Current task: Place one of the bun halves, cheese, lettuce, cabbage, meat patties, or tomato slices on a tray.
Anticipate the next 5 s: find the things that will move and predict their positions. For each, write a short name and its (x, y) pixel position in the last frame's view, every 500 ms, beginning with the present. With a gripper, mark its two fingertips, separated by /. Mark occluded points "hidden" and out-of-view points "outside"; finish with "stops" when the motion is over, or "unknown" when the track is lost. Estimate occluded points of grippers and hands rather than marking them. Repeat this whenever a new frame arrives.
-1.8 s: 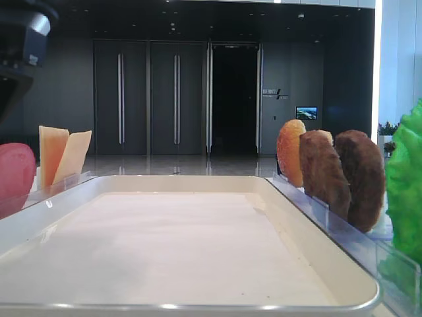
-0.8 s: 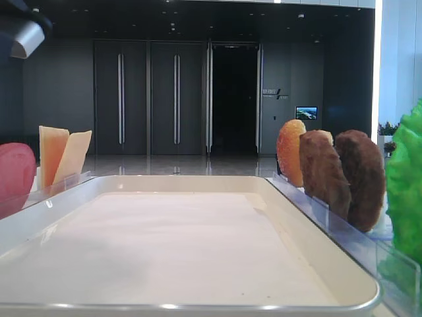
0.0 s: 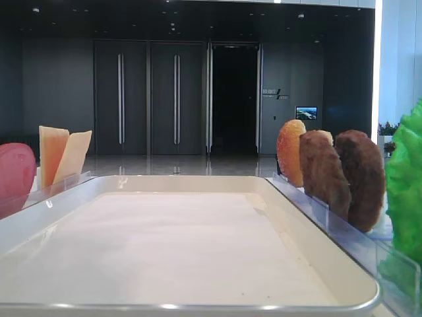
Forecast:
round bun half with pale cut face: hidden hidden (92, 141) (108, 160) (135, 190) (152, 211) (150, 214) (148, 218) (139, 234) (130, 249) (130, 250)
black robot gripper: outside outside (85, 110)/(49, 123) (100, 129)/(66, 143) (126, 161)/(94, 177) (144, 181)/(111, 202) (149, 180)/(106, 213) (153, 177)/(100, 221) (145, 157)/(78, 203) (137, 138)/(55, 184) (69, 75)/(4, 115)

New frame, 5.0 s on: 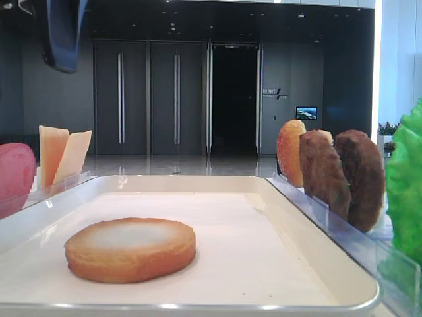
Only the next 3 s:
black robot gripper: (63, 69)/(0, 109) (34, 52)/(0, 90) outside outside outside outside outside

